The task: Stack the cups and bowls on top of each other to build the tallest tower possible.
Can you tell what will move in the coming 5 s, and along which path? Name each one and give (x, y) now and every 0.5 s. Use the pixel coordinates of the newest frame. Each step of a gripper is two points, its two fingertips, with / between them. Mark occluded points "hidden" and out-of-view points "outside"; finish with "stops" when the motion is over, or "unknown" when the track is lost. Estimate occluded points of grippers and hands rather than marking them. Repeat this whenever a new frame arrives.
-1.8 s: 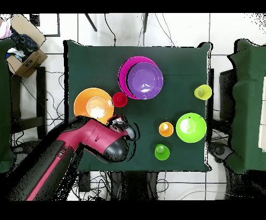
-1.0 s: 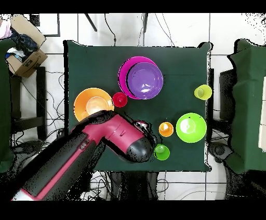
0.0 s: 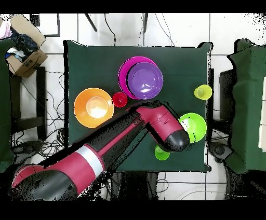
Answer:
gripper: (165, 131)/(168, 124) (165, 131)/(168, 124) (165, 132)/(168, 125) (165, 133)/(168, 126) (164, 133)/(168, 126) (164, 135)/(167, 128) (164, 135)/(167, 128) (164, 135)/(167, 128) (163, 134)/(166, 127) (161, 132)/(163, 125) (159, 130)/(162, 123)

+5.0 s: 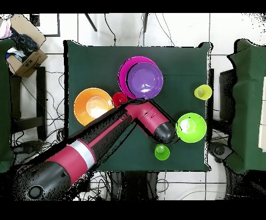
gripper: (159, 130)/(162, 123) (159, 129)/(162, 122) (159, 129)/(162, 122) (159, 130)/(162, 123) (162, 133)/(165, 126) (164, 137)/(167, 130) (161, 140)/(164, 133) stops

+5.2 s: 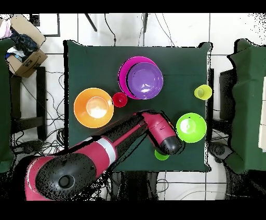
small orange cup: (167, 129) (168, 129) (170, 127) (166, 126) (159, 124) (156, 121) (158, 118) (156, 115) (149, 112) (143, 105) (137, 96)
gripper: (162, 137)/(165, 131) (164, 136)/(166, 132) (164, 131)/(164, 131) (161, 130)/(161, 130) (153, 129)/(153, 129) (153, 126)/(153, 126) (157, 123)/(157, 123) (154, 120)/(154, 120) (148, 118)/(148, 118) (142, 110)/(142, 110) (136, 103)/(136, 103)

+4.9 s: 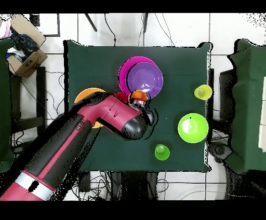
small orange cup: (138, 98) (134, 88) (136, 82) (138, 81) (140, 84) (142, 85) (141, 84) (140, 82) (138, 80) (138, 79) (136, 82)
gripper: (137, 104)/(137, 104) (133, 95)/(133, 95) (136, 89)/(136, 89) (137, 90)/(137, 90) (141, 93)/(141, 93) (142, 94)/(142, 94) (142, 93)/(142, 93) (139, 91)/(139, 91) (138, 89)/(138, 89) (138, 89)/(138, 89) (137, 92)/(137, 84)

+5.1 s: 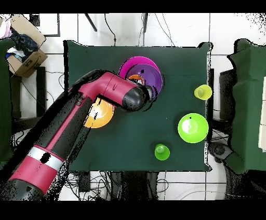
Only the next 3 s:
gripper: (137, 92)/(137, 84) (137, 92)/(137, 84) (136, 92)/(136, 84) (130, 93)/(130, 84) (132, 92)/(130, 83) (133, 93)/(132, 84) (138, 98)/(137, 89)

